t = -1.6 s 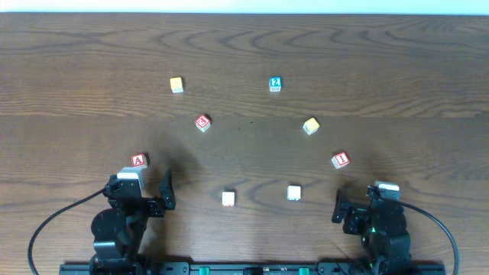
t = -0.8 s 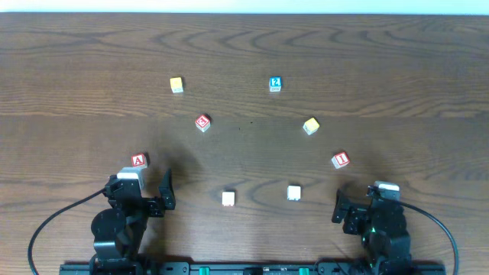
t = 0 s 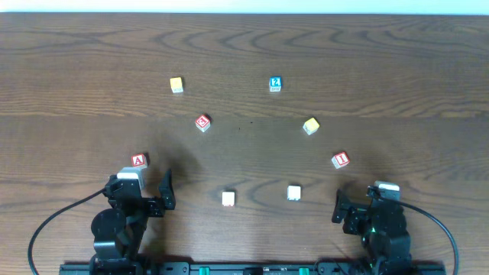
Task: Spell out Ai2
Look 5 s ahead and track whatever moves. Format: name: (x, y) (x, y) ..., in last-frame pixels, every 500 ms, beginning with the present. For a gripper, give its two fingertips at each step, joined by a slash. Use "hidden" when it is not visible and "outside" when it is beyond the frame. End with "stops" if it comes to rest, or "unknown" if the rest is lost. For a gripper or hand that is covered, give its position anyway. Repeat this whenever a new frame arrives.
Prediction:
right gripper: (338, 190)/(371, 189) (333, 182)/(364, 187) (328, 173)/(357, 184) (331, 154)/(359, 163) (336, 134)/(362, 136) (332, 152)/(356, 145) (329, 157)/(355, 150) (328, 164)/(352, 157) (335, 162)/(347, 157) (308, 140)/(320, 136) (273, 121)/(285, 118)

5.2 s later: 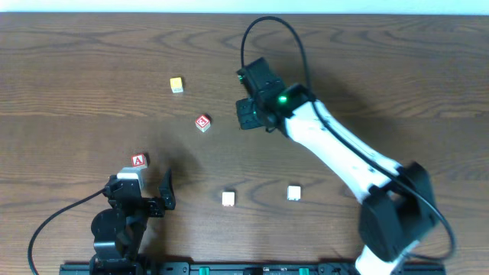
right gripper: (246, 120)/(258, 118) (244, 120)/(257, 119) (245, 119)/(257, 119) (247, 119)/(259, 119) (248, 120)/(260, 120) (246, 118)/(262, 118) (242, 115)/(265, 115) (243, 116)/(266, 116) (242, 118)/(265, 118) (246, 105)/(270, 105) (255, 84)/(278, 83)

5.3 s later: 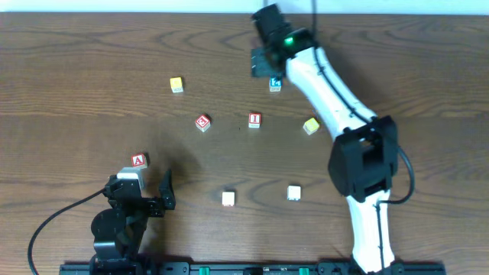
right gripper: (260, 71)/(283, 70) (261, 77)/(284, 76) (262, 83)/(285, 82) (264, 84)/(283, 83) (266, 85)/(281, 84) (267, 86)/(280, 85) (267, 96)/(280, 95) (261, 112)/(273, 111) (261, 115)/(273, 114) (262, 118)/(274, 118) (262, 121)/(274, 121)

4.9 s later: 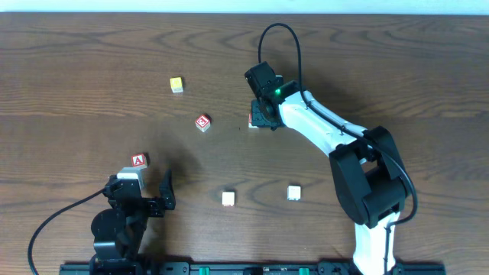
left gripper: (169, 170)/(138, 172) (169, 170)/(138, 172) (169, 170)/(138, 172) (169, 170)/(138, 172) (169, 170)/(138, 172) (169, 170)/(138, 172) (167, 163)/(130, 164) (141, 153)/(107, 157) (158, 150)/(127, 155) (158, 155)/(128, 163) (155, 157)/(128, 164)
right gripper: (262, 121)/(274, 121) (262, 121)/(275, 121) (262, 121)/(276, 121) (253, 100)/(268, 100) (224, 99)/(236, 95) (227, 105)/(232, 103) (251, 89)/(254, 87) (291, 61)/(294, 60) (290, 53)/(293, 53) (300, 50)/(303, 49) (304, 46)/(307, 46)

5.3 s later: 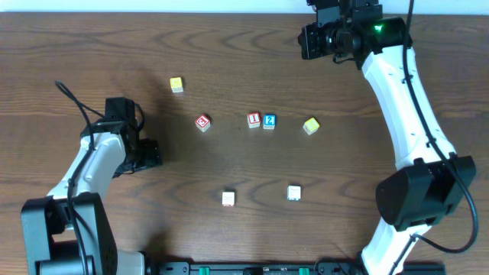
left gripper: (153, 159)/(128, 164) (146, 160)/(133, 163) (146, 160)/(133, 163) (146, 159)/(133, 162) (174, 138)/(161, 139) (202, 120)/(189, 120) (232, 119)/(219, 118) (244, 120)/(231, 119) (244, 121)/(232, 121) stops
right gripper: (306, 44)/(309, 44) (306, 44)/(309, 44) (306, 44)/(309, 44) (307, 44)/(310, 43) (309, 44)/(311, 43) (312, 48)/(313, 46) (314, 57)/(316, 55) stops

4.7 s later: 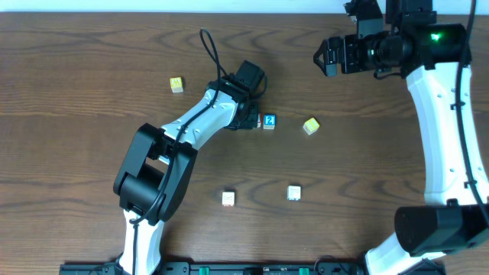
left gripper: (246, 121)/(234, 121) (249, 121)/(230, 121) (249, 105)/(230, 104) (246, 97)/(230, 96) (232, 117)/(228, 117) (232, 122)/(229, 122) (233, 119)/(230, 119) (234, 119)/(231, 119) (237, 120)/(234, 120) stops
right gripper: (314, 60)/(316, 57) (314, 60)/(316, 57) (312, 70)/(314, 67) (306, 86)/(309, 83) (290, 119)/(292, 117) (284, 127)/(286, 124) (281, 125)/(283, 123) (278, 124)/(280, 121) (275, 123)/(277, 120) stops

